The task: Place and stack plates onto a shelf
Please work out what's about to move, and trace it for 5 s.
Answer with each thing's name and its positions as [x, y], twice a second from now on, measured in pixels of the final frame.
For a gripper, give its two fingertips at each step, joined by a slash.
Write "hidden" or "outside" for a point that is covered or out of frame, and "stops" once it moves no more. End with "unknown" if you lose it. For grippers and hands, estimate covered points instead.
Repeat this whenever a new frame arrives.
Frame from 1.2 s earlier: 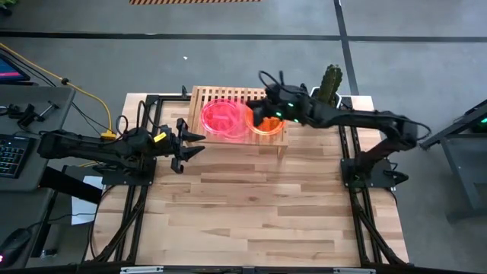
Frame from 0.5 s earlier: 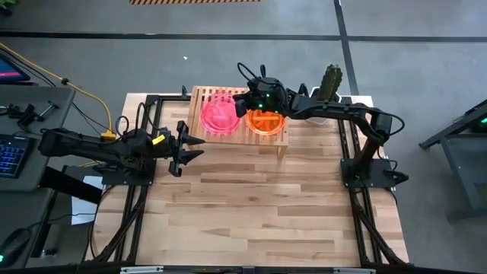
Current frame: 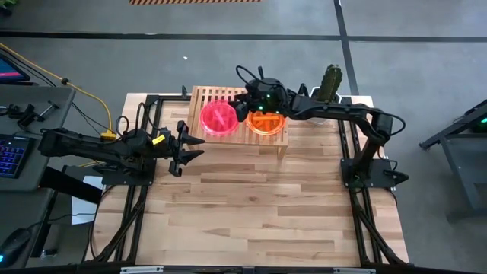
robot's left gripper: [205, 142]/[204, 151] [207, 139]/[207, 148] [208, 136]/[209, 141] [203, 152]/[203, 152] [203, 147]/[203, 147] [203, 147]/[203, 147] [198, 147]/[198, 147] [193, 147]/[193, 147] stops
robot's right gripper: [230, 103]/[235, 98] [252, 120]/[258, 110] [277, 133]/[281, 126] [286, 142]/[286, 142] [295, 157]/[295, 157] [299, 159]/[299, 159] [300, 160]/[300, 160] [308, 150]/[308, 150] stops

